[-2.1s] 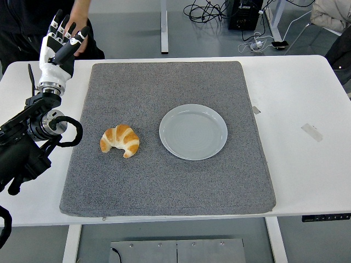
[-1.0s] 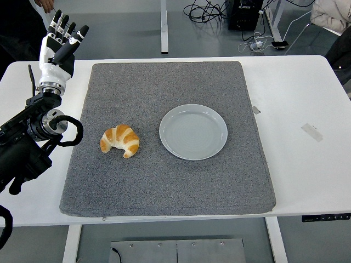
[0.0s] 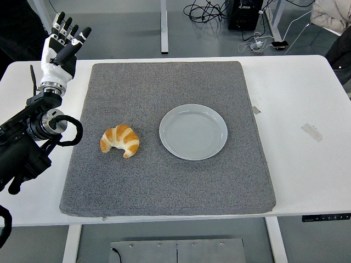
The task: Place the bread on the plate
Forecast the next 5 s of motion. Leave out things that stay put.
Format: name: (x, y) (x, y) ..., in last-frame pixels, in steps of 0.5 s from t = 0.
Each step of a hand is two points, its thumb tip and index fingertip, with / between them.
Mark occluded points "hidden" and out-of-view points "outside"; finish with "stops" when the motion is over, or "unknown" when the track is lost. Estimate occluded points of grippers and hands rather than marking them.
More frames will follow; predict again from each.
croissant: (120, 140) (120, 140) (120, 140) (120, 140) (120, 140) (120, 140) (120, 140) (120, 140) (120, 139) (119, 140) (120, 130)
white and black robot hand: (89, 28)/(63, 13) (89, 39)/(64, 16) (83, 45)/(65, 5) (85, 65)/(74, 16) (100, 100)/(101, 49) (109, 132)/(119, 84) (116, 144)/(131, 99) (122, 150)/(142, 108) (121, 150)/(140, 110) (122, 151)/(138, 130) (121, 140)/(136, 124)

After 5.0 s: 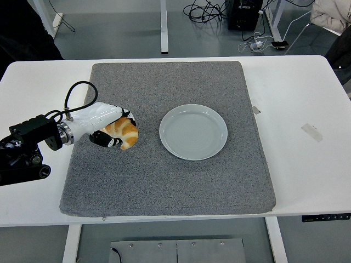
croissant: (120, 131) (125, 103) (143, 95) (177, 105) (185, 125) (186, 131) (188, 131) stops
white and black robot hand: (121, 141)/(136, 125) (126, 113)/(141, 96) (144, 105)/(160, 89) (177, 114)/(193, 100) (186, 133)/(202, 119) (187, 140)/(202, 127) (188, 141)/(207, 123) (189, 133)/(212, 101) (182, 80)/(192, 41) (135, 27)/(124, 4) (94, 25)/(78, 9)

